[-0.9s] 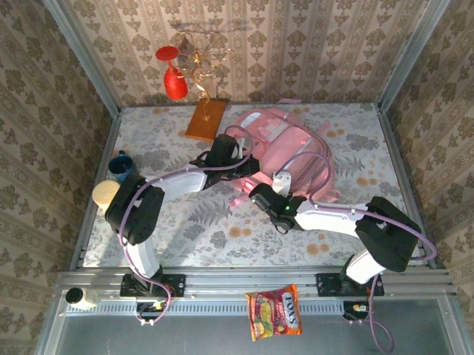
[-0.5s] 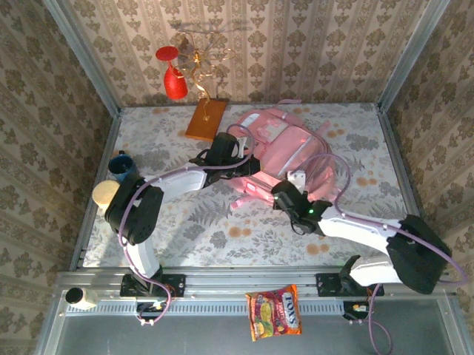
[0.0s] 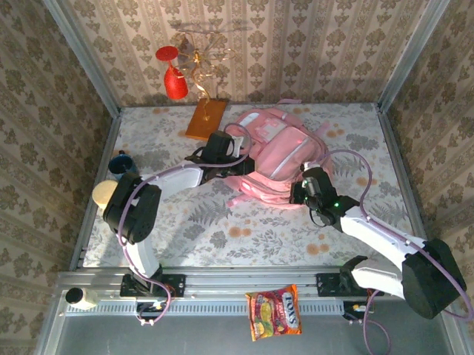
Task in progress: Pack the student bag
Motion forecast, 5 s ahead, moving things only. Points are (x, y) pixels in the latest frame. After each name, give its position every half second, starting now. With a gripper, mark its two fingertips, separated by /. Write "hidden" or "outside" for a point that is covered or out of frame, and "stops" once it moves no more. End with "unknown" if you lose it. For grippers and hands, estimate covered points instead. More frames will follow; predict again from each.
pink backpack: (277, 158) (275, 158) (268, 158) (264, 162) (251, 168) (250, 168) (249, 168) (247, 168) stops
robot's left gripper: (255, 165)/(255, 165) (251, 156)/(262, 168) (276, 173)/(278, 185) (264, 181)/(264, 182) (236, 175)/(240, 193) (255, 179)/(257, 193) (253, 184)/(253, 184) (251, 182)/(251, 182) stops
robot's right gripper: (295, 186)/(295, 186) (288, 188)/(288, 187) (285, 188)/(286, 188) (296, 180)/(297, 180) (283, 180)/(284, 180) (278, 183)/(283, 182) (273, 182)/(281, 179) (265, 185)/(274, 180) (261, 185)/(268, 181) (258, 189)/(262, 185) (259, 185)/(259, 185)

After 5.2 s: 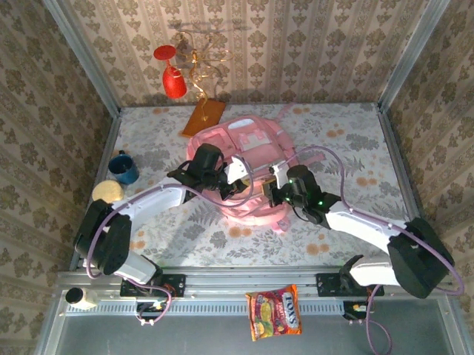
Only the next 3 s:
pink backpack: (244, 168) (243, 173) (242, 177) (241, 179) (238, 180) stops
robot's left gripper: (249, 183)/(249, 183) (239, 186)/(239, 187) (250, 178)/(254, 196) (260, 190)/(260, 191) (256, 188)/(256, 189) (245, 174)/(250, 196) (139, 163)/(168, 164)
robot's right gripper: (264, 185)/(265, 185) (282, 183)/(283, 183) (269, 194)/(270, 194) (275, 193)/(276, 193) (274, 181)/(275, 181) (299, 171)/(316, 171) (322, 170)/(349, 172)

